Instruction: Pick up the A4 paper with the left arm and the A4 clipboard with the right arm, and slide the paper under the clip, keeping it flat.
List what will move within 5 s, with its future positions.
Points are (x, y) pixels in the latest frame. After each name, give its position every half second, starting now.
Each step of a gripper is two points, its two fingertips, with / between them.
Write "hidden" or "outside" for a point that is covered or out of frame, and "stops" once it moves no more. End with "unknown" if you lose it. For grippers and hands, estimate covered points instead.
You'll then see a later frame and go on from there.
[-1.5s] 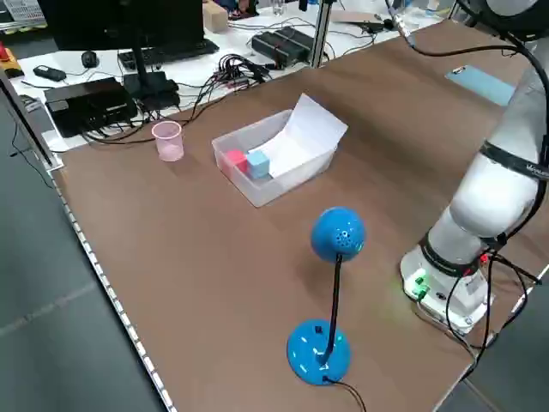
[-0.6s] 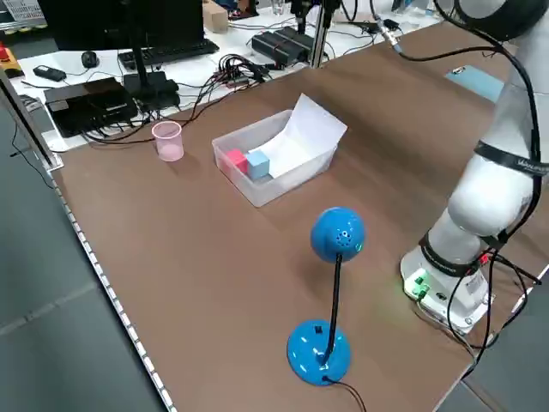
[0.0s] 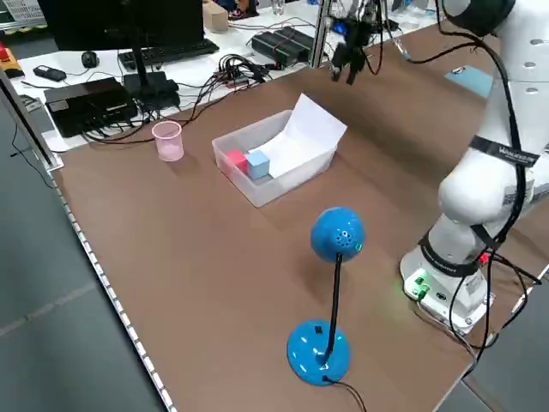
white A4 paper sheet: (298, 139) (298, 139) (298, 139) (298, 139) (298, 139) (299, 131) (300, 117) (304, 100) (310, 82) (315, 69) (317, 61)
robot's left gripper: (348, 85)/(335, 82) (331, 104)/(319, 100) (325, 118)/(315, 114) (320, 121)/(310, 117) (316, 123)/(310, 121) (312, 122)/(311, 122) (304, 97)/(304, 97) (308, 72)/(308, 72) (315, 50)/(314, 50) (317, 40)/(317, 40) (320, 30)/(320, 31)
robot's right gripper: outside outside (487, 18)/(468, 12) (476, 45)/(459, 39) (467, 61)/(451, 54) (464, 69)/(448, 62) (463, 71)/(448, 65) (463, 72)/(448, 66) (462, 72)/(449, 66) stops

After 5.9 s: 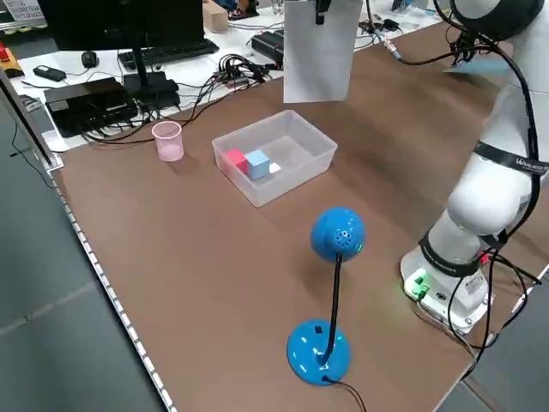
white A4 paper sheet: (320, 50) (323, 48) (325, 48) (327, 53) (329, 55) (331, 56) (333, 57) (332, 57) (334, 55) stops
light blue clipboard: (486, 67) (477, 47) (466, 33) (446, 43) (429, 62) (413, 83) (400, 103) (395, 114) stops
robot's left gripper: (320, 21)/(320, 22) (323, 19)/(323, 20) (326, 21)/(326, 21) (329, 25)/(329, 25) (333, 26)/(333, 26) (336, 28)/(336, 28) (334, 28)/(334, 28) (334, 28)/(334, 28) (340, 26)/(341, 26) stops
robot's right gripper: (455, 65)/(454, 65) (448, 47)/(447, 46) (427, 30)/(426, 29) (408, 40)/(407, 40) (386, 62)/(386, 61) (374, 81)/(373, 80) (365, 89)/(365, 88) (363, 96)/(362, 95) (363, 97)/(359, 92) (367, 99)/(358, 85) (373, 97)/(361, 84)

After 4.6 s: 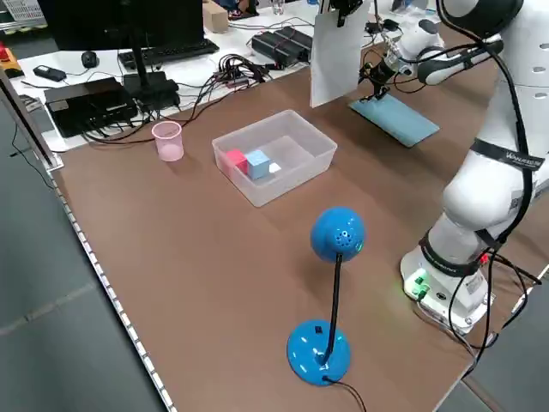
white A4 paper sheet: (337, 53) (337, 53) (346, 48) (362, 39) (381, 51) (401, 76) (395, 85) (394, 93) (400, 98) (405, 104) (401, 101)
robot's left gripper: (340, 24)/(340, 24) (340, 24)/(340, 24) (341, 23)/(341, 23) (363, 8)/(363, 8) (393, 29)/(394, 30) (406, 44)/(407, 44) (403, 45)/(403, 45) (423, 79)/(423, 79) (425, 91)/(425, 92) (431, 93)/(431, 93) (423, 90)/(423, 90)
robot's right gripper: (367, 98)/(358, 84) (376, 98)/(362, 86) (394, 69)/(375, 63) (425, 18)/(406, 17) outside outside outside outside outside stops

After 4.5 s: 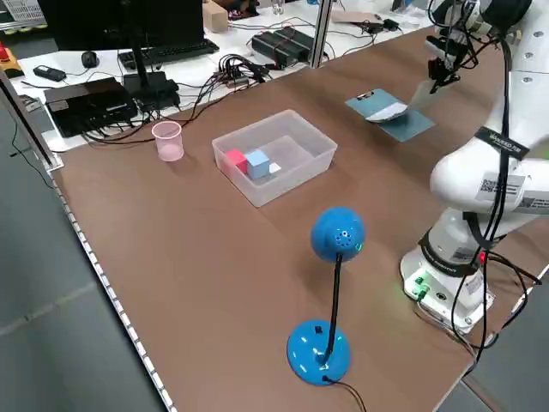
white A4 paper sheet: (405, 104) (401, 101) (396, 97) (393, 96) (391, 96) (390, 97) (392, 104) (395, 112) stops
robot's left gripper: (431, 93)/(431, 93) (423, 90)/(423, 90) (419, 87)/(419, 87) (407, 84)/(407, 84) (407, 81)/(407, 81) (405, 87)/(406, 87) (402, 82)/(408, 87) (399, 69)/(416, 83) (405, 34)/(420, 50) (386, 22)/(396, 38) (372, 2)/(373, 16)

